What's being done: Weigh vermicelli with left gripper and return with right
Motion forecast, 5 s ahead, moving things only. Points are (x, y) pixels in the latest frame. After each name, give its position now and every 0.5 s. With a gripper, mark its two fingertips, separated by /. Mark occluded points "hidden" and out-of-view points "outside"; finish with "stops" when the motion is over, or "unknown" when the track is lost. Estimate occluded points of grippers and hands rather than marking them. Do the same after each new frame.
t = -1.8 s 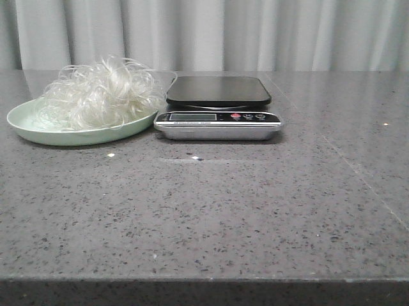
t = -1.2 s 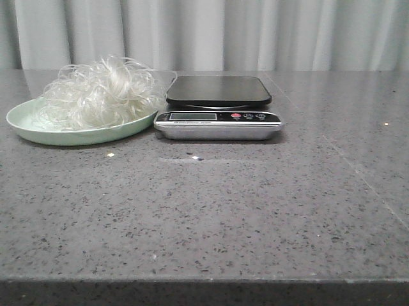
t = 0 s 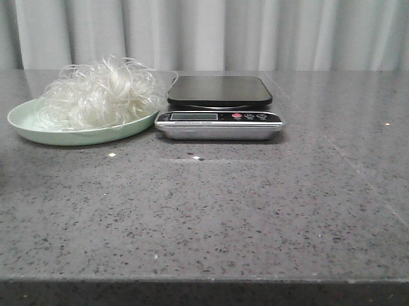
white vermicelli bundle: (103, 96) (103, 97) (118, 94) (156, 85) (194, 75) (218, 69) stops
left gripper: outside outside (100, 82)/(151, 83) (139, 69)/(186, 70) (177, 57)/(222, 56) (201, 49)/(244, 48) outside outside outside outside outside

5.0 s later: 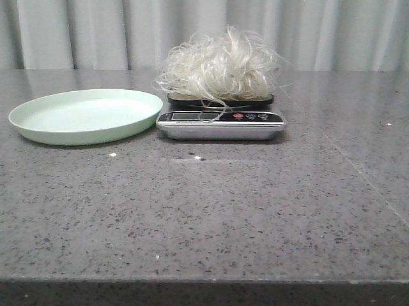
white vermicelli bundle: (218, 68) (218, 68) (218, 69) (176, 50) (103, 47) (93, 98) stops

